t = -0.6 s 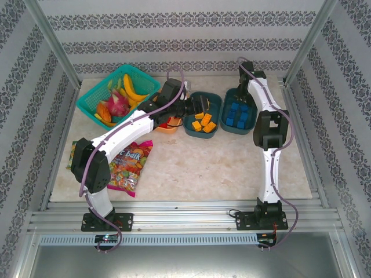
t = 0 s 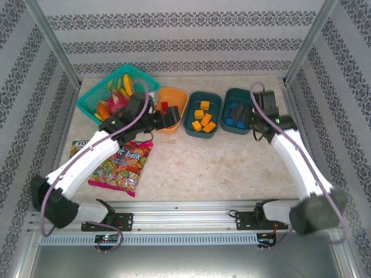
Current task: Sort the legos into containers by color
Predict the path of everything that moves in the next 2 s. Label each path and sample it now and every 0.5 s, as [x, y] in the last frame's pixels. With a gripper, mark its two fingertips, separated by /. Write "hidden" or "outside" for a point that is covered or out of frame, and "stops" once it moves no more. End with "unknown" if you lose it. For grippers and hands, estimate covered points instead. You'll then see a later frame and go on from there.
robot's left gripper: [159, 121]/[178, 115] [108, 139]/[132, 133] [92, 150]/[113, 147] [105, 136]/[124, 134] [107, 132]/[127, 131]
robot's right gripper: [237, 113]/[257, 121] [249, 137]/[271, 144] [251, 139]/[272, 142] [245, 126]/[265, 129] [244, 126]/[264, 128]

